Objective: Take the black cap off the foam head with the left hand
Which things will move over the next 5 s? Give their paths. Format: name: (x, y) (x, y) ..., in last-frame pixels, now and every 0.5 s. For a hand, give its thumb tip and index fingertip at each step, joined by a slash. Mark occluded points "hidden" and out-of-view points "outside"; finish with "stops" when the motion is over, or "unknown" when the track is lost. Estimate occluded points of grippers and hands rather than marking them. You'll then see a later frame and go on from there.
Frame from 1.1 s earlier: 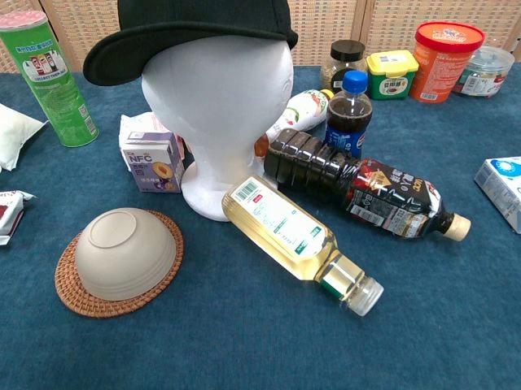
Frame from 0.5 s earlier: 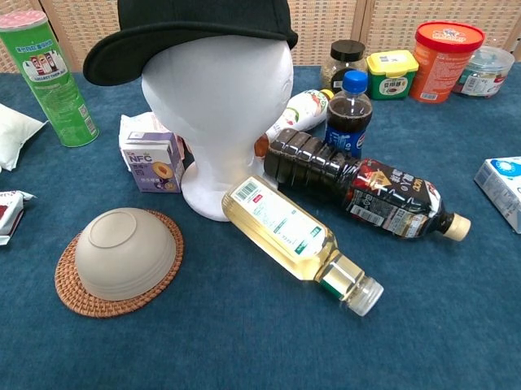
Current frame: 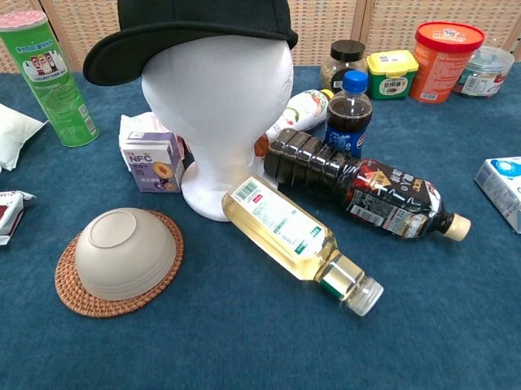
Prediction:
black baseball cap: (195, 24) (195, 24) (195, 24) (192, 22) (176, 10) (155, 2) hidden hidden (75, 2) (50, 15) (47, 54)
left black robot hand: outside (126, 102)/(110, 0) (156, 95)/(147, 1) (147, 59)/(145, 7) (144, 30)/(130, 9) (133, 2)/(121, 0) outside outside outside outside outside

